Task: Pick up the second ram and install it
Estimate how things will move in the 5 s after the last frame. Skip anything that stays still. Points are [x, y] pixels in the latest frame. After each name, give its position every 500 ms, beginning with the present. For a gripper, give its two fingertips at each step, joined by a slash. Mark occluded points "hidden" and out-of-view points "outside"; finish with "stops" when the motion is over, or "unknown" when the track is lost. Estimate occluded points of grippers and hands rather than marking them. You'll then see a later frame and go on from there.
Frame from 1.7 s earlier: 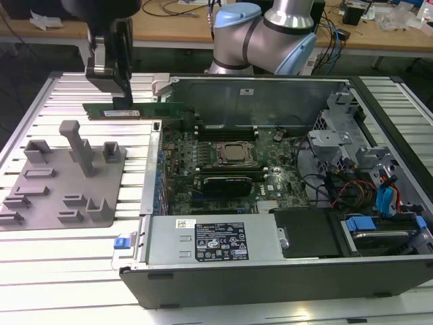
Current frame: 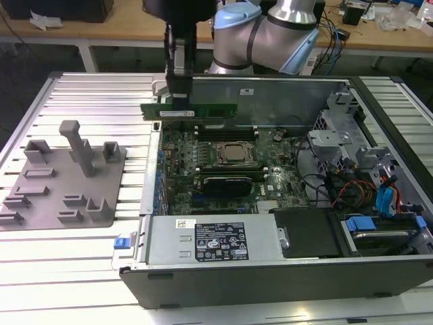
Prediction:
green RAM stick: [189, 112] [201, 114] [213, 116] [226, 118] [236, 122] [238, 128] [238, 129] [238, 128] [237, 130] stops
gripper: [180, 120]/[180, 120] [202, 122]/[202, 122] [218, 124]/[218, 124] [227, 126]/[227, 126] [228, 129]/[228, 129] [231, 135]/[231, 135] [231, 135]/[231, 135] [230, 134]/[230, 134] [229, 135]/[229, 135] stops

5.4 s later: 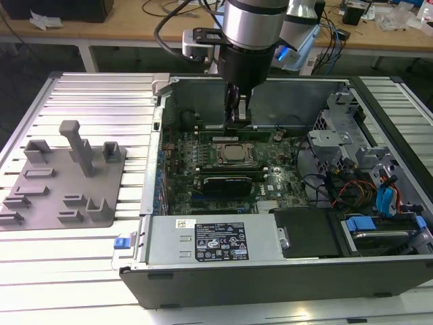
green RAM stick: [235, 137] [235, 138] [235, 138] [235, 139] [235, 142] [234, 144] [233, 148] [233, 150] [233, 152] [233, 153] [232, 155]
gripper: [227, 142]/[227, 142] [227, 144]/[227, 144] [227, 144]/[227, 144] [227, 145]/[227, 145] [227, 147]/[227, 147] [226, 150]/[226, 150] [226, 153]/[226, 153] [225, 156]/[225, 156] [225, 157]/[225, 157] [225, 159]/[225, 159] [225, 161]/[225, 161]

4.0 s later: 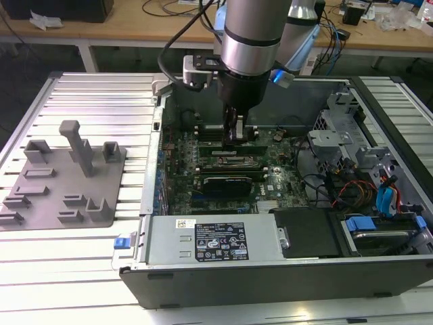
green RAM stick: [233, 152] [233, 153] [232, 155] [232, 157] [232, 159] [234, 161] stops
gripper: [225, 157]/[225, 157] [225, 159]/[225, 159] [225, 161]/[225, 161] [225, 162]/[225, 162] [224, 164]/[224, 164] [226, 166]/[226, 166] stops

